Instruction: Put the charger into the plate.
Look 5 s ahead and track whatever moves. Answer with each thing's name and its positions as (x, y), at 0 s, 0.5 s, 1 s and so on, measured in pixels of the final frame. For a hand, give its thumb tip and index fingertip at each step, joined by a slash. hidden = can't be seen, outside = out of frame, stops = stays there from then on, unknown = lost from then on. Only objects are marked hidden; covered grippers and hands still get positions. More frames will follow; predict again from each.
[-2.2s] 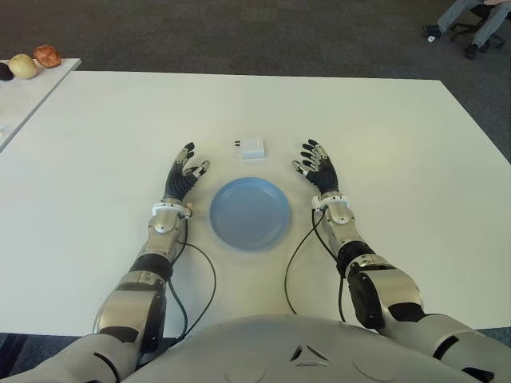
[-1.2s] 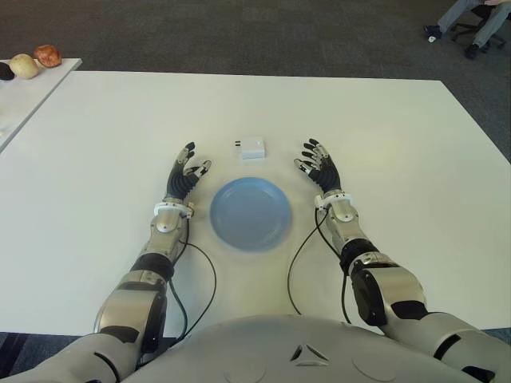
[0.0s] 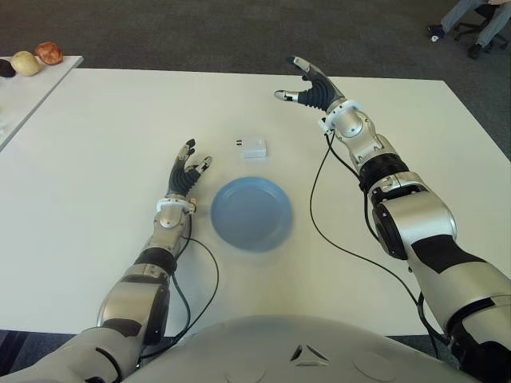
white charger: (252, 148) (252, 148) (252, 148) (252, 148) (252, 148) (252, 148) (253, 149) (255, 151) (257, 152) (258, 151) (264, 148)
left robot hand: (210, 158)/(193, 140) (212, 156)/(196, 139) (214, 156)/(197, 139) (215, 157)/(199, 140) (216, 157)/(199, 140) (217, 158)/(201, 140) (219, 159)/(202, 142) (219, 160)/(202, 142) stops
right robot hand: (275, 94)/(288, 58) (267, 122)/(272, 85) (258, 143)/(254, 103) (246, 159)/(237, 120) (240, 167)/(231, 130) (240, 174)/(230, 140) (242, 174)/(233, 145) (241, 175)/(235, 143) (239, 173)/(237, 140) (237, 170)/(239, 138) (242, 166)/(246, 135)

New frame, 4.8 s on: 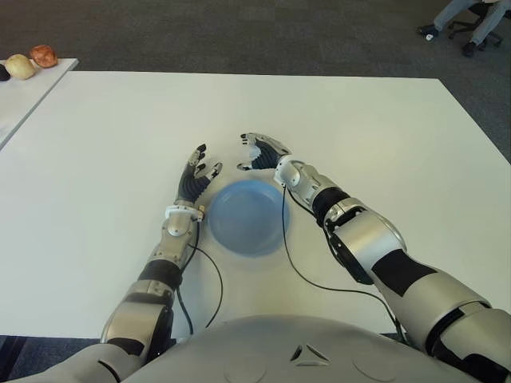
white charger: (259, 149) (270, 147) (286, 146) (302, 144) (312, 147) (318, 153) (313, 172) (315, 182) (315, 188) stops
right robot hand: (238, 167)/(241, 136) (249, 164)/(253, 133) (267, 162)/(270, 132) (286, 165)/(285, 133) (302, 171)/(295, 138) (315, 178)/(301, 144) (319, 196)/(297, 161) (324, 206)/(299, 170) (328, 215)/(300, 179) (327, 217)/(301, 179) (321, 202)/(299, 163)

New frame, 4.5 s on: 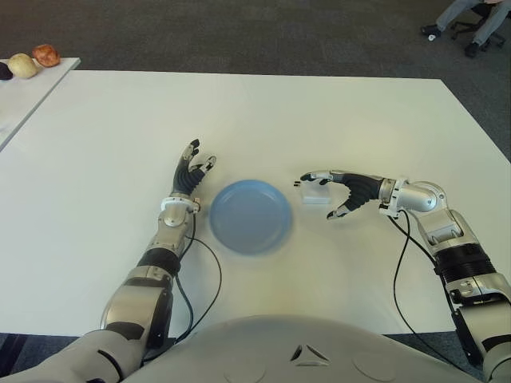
right robot hand: (327, 217)/(301, 179) (321, 202)/(299, 163) (315, 187)/(298, 148) (308, 172)/(296, 132) (304, 173)/(295, 138) (309, 183)/(300, 152) (316, 193)/(305, 165) (320, 201)/(310, 174) (322, 203)/(312, 176) (322, 203)/(312, 176) (317, 204)/(308, 177)

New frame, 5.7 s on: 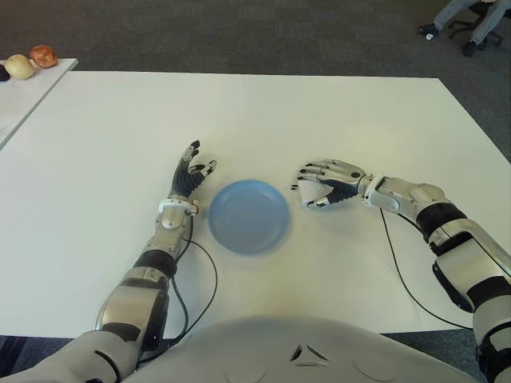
right robot hand: (307, 205)/(297, 178) (302, 202)/(294, 175) (297, 199)/(291, 172) (298, 202)/(292, 172) (298, 202)/(293, 172) (298, 201)/(294, 171) (299, 197)/(297, 168) (301, 199)/(300, 170) (303, 200)/(302, 171) stops

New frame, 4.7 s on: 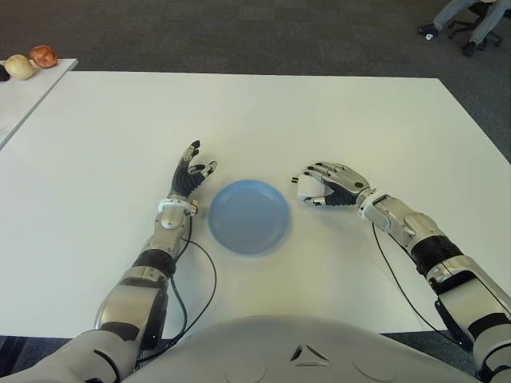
white charger: (311, 189) (311, 189) (311, 189) (311, 189) (311, 189) (312, 188) (317, 189) (320, 190) (318, 184) (310, 162) (298, 145)
right robot hand: (304, 201)/(304, 173) (305, 203)/(305, 174) (306, 203)/(305, 174) (306, 203)/(305, 174) (305, 205)/(306, 174) (308, 206)/(311, 172) (315, 209)/(315, 173) (321, 208)/(318, 173) (323, 201)/(317, 166) (313, 182)/(309, 142) (301, 168)/(297, 124)

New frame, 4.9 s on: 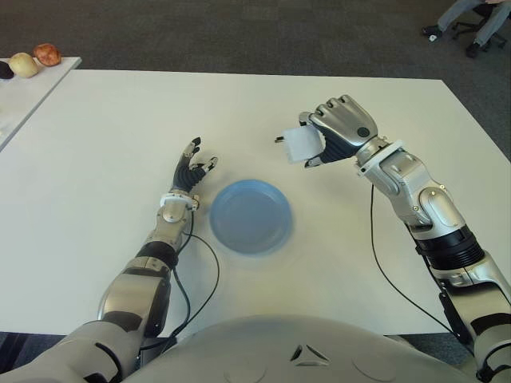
white charger: (303, 144) (280, 152) (259, 167) (244, 185) (243, 192) (244, 195) (245, 202) (246, 210) (247, 218) stops
right robot hand: (305, 166)/(302, 123) (284, 175)/(278, 131) (264, 189)/(256, 147) (251, 204)/(242, 165) (250, 211)/(241, 172) (251, 215)/(242, 176) (249, 217)/(240, 176) (246, 217)/(235, 173) (243, 218)/(230, 169) (243, 215)/(231, 167) (244, 200)/(235, 152)

